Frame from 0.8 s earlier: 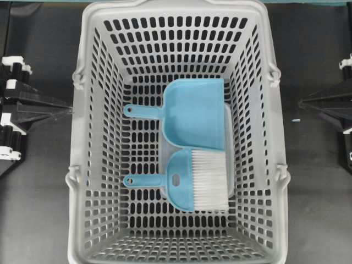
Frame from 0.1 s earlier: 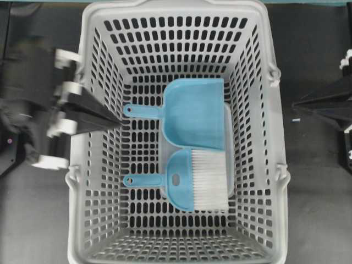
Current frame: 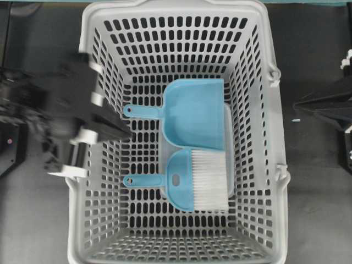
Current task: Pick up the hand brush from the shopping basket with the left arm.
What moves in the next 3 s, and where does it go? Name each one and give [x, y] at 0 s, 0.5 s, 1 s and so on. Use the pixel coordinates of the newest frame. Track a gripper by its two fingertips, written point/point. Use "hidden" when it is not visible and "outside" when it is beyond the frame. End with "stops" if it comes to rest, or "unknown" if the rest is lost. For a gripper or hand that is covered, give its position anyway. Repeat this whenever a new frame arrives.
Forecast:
robot's left gripper: [134, 134]/[133, 138] [148, 148]/[147, 156] [151, 152]/[148, 195] [154, 160]/[152, 200] [151, 164]/[149, 202] [153, 166]/[150, 201] [152, 179]/[151, 191]
robot's right gripper: [306, 111]/[306, 103] [308, 132]/[306, 83] [319, 129]/[316, 81] [317, 131]/[315, 84] [316, 129]/[315, 82] [319, 127]/[317, 81] [320, 127]/[318, 81]

